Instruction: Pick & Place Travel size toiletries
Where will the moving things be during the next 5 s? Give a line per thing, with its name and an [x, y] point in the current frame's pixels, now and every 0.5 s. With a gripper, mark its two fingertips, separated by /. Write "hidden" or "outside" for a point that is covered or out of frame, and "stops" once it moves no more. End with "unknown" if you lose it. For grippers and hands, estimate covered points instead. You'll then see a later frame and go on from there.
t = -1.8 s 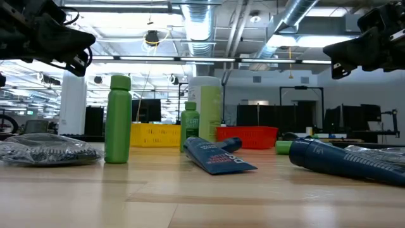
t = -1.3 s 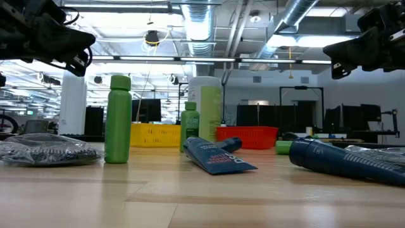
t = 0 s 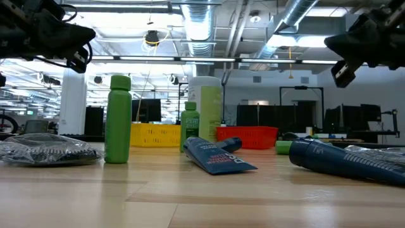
small green bottle: [304, 148] [304, 148] [304, 148] [304, 148] [304, 148] [304, 148] [302, 146] [296, 136] [274, 117] [252, 99] hidden
robot's right gripper: [324, 42]/[323, 42] [316, 24]/[314, 30] [311, 76]/[309, 82] [321, 122]/[315, 123] [329, 152]/[319, 148] [328, 160]/[320, 157] [327, 156]/[323, 155] [317, 137]/[314, 136] [267, 93]/[266, 94] [260, 98]/[262, 98] [259, 122]/[261, 121]

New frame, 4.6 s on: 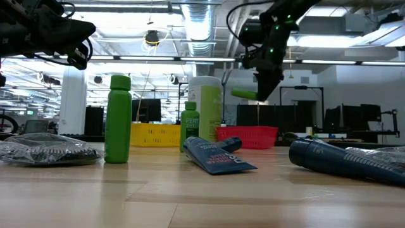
robot's right gripper: [259, 103]/[260, 103] [257, 125]/[259, 125] [257, 141]/[259, 140] [254, 140]/[257, 139] [250, 129]/[255, 129] [221, 60]/[221, 65] [199, 43]/[194, 51] [192, 88]/[186, 92] [189, 98]/[184, 100] [188, 107]/[182, 109] [191, 115]/[188, 116]

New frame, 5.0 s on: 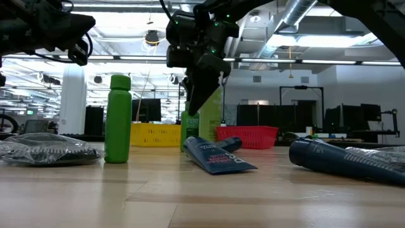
green Pert shampoo bottle: [190, 127] [197, 116] [231, 82] [239, 96] [248, 110] [252, 120] [252, 124] [252, 125] [251, 115] [254, 106] [257, 111]
robot's right gripper: [191, 115]/[188, 116] [194, 97]/[192, 98] [231, 75]/[231, 76] [251, 105]/[251, 105] [252, 113]/[252, 113] [250, 116]/[250, 116] [249, 116]/[250, 116] [249, 116]/[250, 116] [248, 110]/[250, 110] [253, 93]/[255, 93] [258, 119]/[260, 119]

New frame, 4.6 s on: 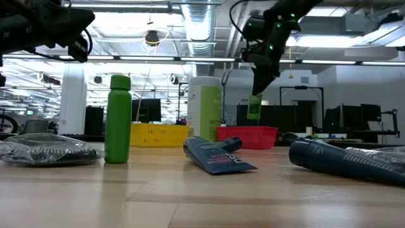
green Pert shampoo bottle: [255, 104] [258, 113] [260, 122] [263, 129] stops
small green bottle: [118, 120] [118, 120] [118, 120] [118, 120] [118, 120] [118, 120] [118, 120] [118, 120] [118, 120] [119, 120] [121, 110]
robot's right gripper: [253, 96]/[255, 96] [258, 122]/[260, 122] [259, 128]/[262, 127] [250, 115]/[255, 115] [226, 57]/[227, 66] outside/[161, 14] [120, 27]/[114, 41] [110, 55]/[99, 65] [121, 73]/[112, 80] [119, 92]/[110, 96] [117, 90]/[112, 93]

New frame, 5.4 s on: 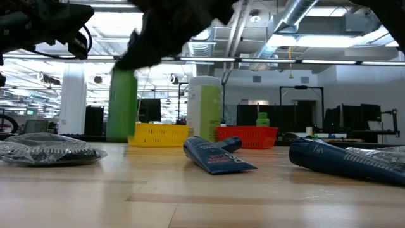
small green bottle: [122, 101] [216, 68] [263, 99] [261, 116] [259, 125] [257, 128] [261, 127] stops
robot's right gripper: [121, 66]/[118, 69] [210, 54]/[210, 57] [255, 85]/[258, 87] [252, 105]/[256, 105] [251, 113]/[255, 113] [248, 118]/[253, 118] [248, 117]/[255, 117] [248, 94]/[256, 95] [282, 73]/[280, 77] [322, 104]/[297, 104] [332, 148]/[303, 148]

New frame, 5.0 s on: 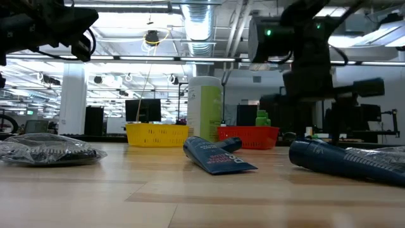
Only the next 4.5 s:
dark blue tube: hidden hidden hidden hidden hidden hidden [282, 149] [268, 98] [327, 25] hidden
robot's right gripper: [332, 148]/[303, 148] [320, 159]/[305, 158] [320, 152]/[318, 152] [310, 117]/[280, 115] [322, 149]/[283, 148] [312, 159]/[286, 157] [308, 157]/[289, 156] [285, 104]/[275, 105] [357, 28]/[342, 38] outside

